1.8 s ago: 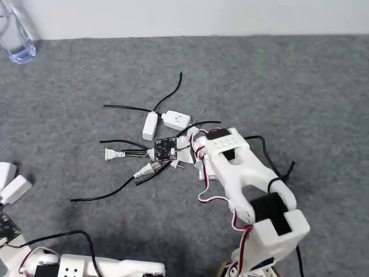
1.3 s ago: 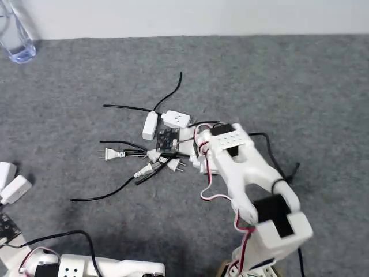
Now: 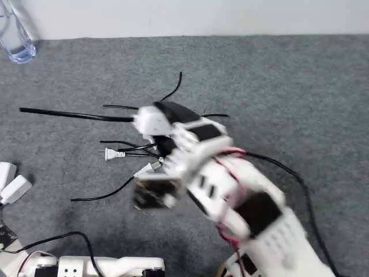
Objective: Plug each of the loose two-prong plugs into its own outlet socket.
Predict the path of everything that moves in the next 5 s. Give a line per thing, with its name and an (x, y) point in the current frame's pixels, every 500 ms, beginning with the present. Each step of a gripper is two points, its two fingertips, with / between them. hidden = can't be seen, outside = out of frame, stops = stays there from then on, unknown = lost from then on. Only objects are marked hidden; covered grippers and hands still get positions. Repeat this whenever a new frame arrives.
white outlet socket with black cord: (140, 120) (93, 145) (53, 176) (37, 185) (36, 180) stops
right gripper: (151, 134)/(155, 104) (101, 156)/(100, 131) (60, 184)/(60, 165) (36, 192)/(35, 173) (26, 185)/(22, 164) (51, 174)/(47, 154) (101, 157)/(99, 140) (174, 136)/(177, 124) (221, 146)/(230, 138) (228, 156)/(238, 148) (201, 139)/(211, 128)

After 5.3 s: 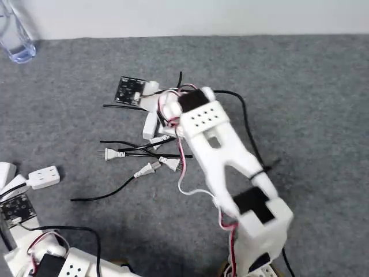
white outlet socket with black cord: (165, 117) (165, 117) (165, 117) (166, 120) (167, 131) (156, 116) (114, 131) (85, 158) (72, 177) stops
white outlet socket with black cord: (154, 114) (154, 114) (153, 114) (152, 115) (151, 122) (128, 136) (122, 139) (122, 139) (122, 139) (122, 139) hidden
white two-prong plug with black cord: (175, 137) (175, 137) (175, 138) (176, 143) (183, 154) stops
white two-prong plug with black cord: (175, 131) (175, 131) (175, 133) (176, 136) (178, 151) (179, 155) stops
right gripper: (169, 132)/(176, 115) (167, 129)/(176, 113) (168, 129)/(176, 113) (170, 132)/(176, 116) (174, 142)/(180, 128) (165, 127)/(171, 111) (125, 140)/(127, 123) (98, 162)/(91, 147) (86, 176)/(72, 163) (81, 181)/(39, 141) (89, 155)/(50, 83)

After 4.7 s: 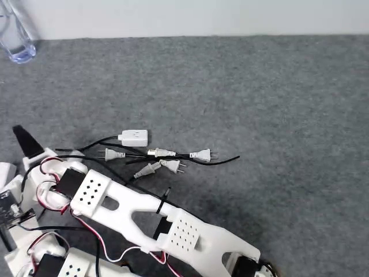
right gripper: (78, 184)/(16, 126) (97, 136)/(73, 55) (176, 81)/(205, 0) (210, 107)/(251, 38) (245, 133)/(298, 75) (264, 165)/(324, 117) (263, 193)/(325, 153) (264, 211)/(327, 178) (267, 224)/(339, 189) (271, 230)/(350, 191) (271, 222)/(339, 191)

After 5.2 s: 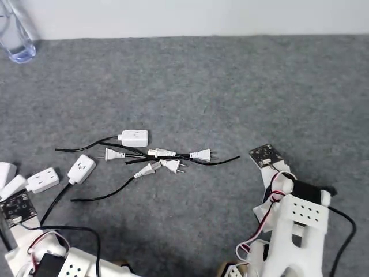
white two-prong plug with black cord: (183, 157) (183, 157) (183, 157) (183, 157) (183, 157) (183, 157) (186, 160) (184, 167) (198, 171) (251, 154) (330, 165)
white two-prong plug with black cord: (179, 155) (179, 155) (179, 155) (179, 155) (179, 155) (179, 155) hidden (183, 163) (196, 168) (245, 152) (324, 161)
white two-prong plug with black cord: (155, 158) (155, 158) (155, 158) (155, 158) (155, 158) (155, 158) (155, 158) (161, 188) (171, 190) (205, 168) (217, 174)
white two-prong plug with black cord: (131, 155) (131, 155) (131, 155) (131, 155) (131, 155) (131, 155) (131, 155) (133, 156) (140, 160) stops
right gripper: (271, 219)/(334, 190) (269, 200)/(285, 191) (243, 175)/(258, 165) (208, 158)/(222, 145) (186, 164)/(196, 147) (176, 167)/(184, 147) (177, 167)/(184, 150) (189, 178)/(193, 166) (203, 177)/(207, 169) (261, 162)/(265, 155) (341, 172)/(346, 165)

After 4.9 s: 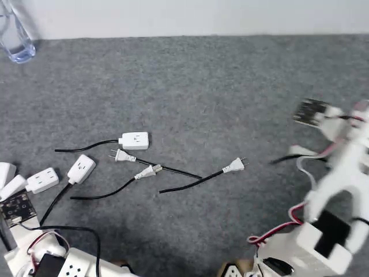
white two-prong plug with black cord: (326, 160) (346, 182) (348, 187) stops
white two-prong plug with black cord: (318, 158) (349, 174) (351, 175) (351, 174) (351, 174) (351, 174) (351, 174) hidden hidden hidden hidden
white two-prong plug with black cord: (217, 174) (217, 174) (217, 174) (217, 174) (217, 174) (217, 177) (235, 173) (266, 172) (298, 173) (330, 173) (330, 173)
right gripper: (337, 167)/(341, 162) (356, 188)/(364, 180) (313, 163)/(323, 155) (263, 163)/(274, 153) (238, 178)/(249, 161) (238, 179)/(243, 168) (256, 178)/(259, 169) (284, 182)/(288, 173) (314, 186)/(320, 178) (344, 190)/(352, 183) (338, 185)/(355, 172)

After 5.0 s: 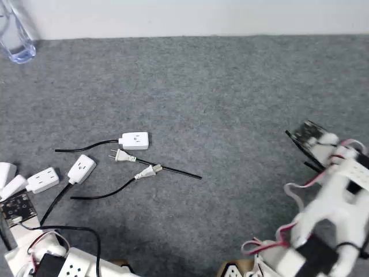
white two-prong plug with black cord: (130, 182) (130, 182) (130, 182) (134, 181) (155, 177) (183, 173) (238, 168) (293, 163) (321, 166) (327, 175) (326, 175)
right gripper: (338, 185)/(355, 172) (222, 147)/(235, 115) (153, 179)/(152, 143) (153, 180)/(151, 155) (172, 177)/(171, 160) (198, 175)/(199, 165) (250, 173)/(252, 164) (302, 171)/(306, 163) (325, 179)/(332, 173) (333, 190)/(367, 184) (332, 192)/(368, 185)

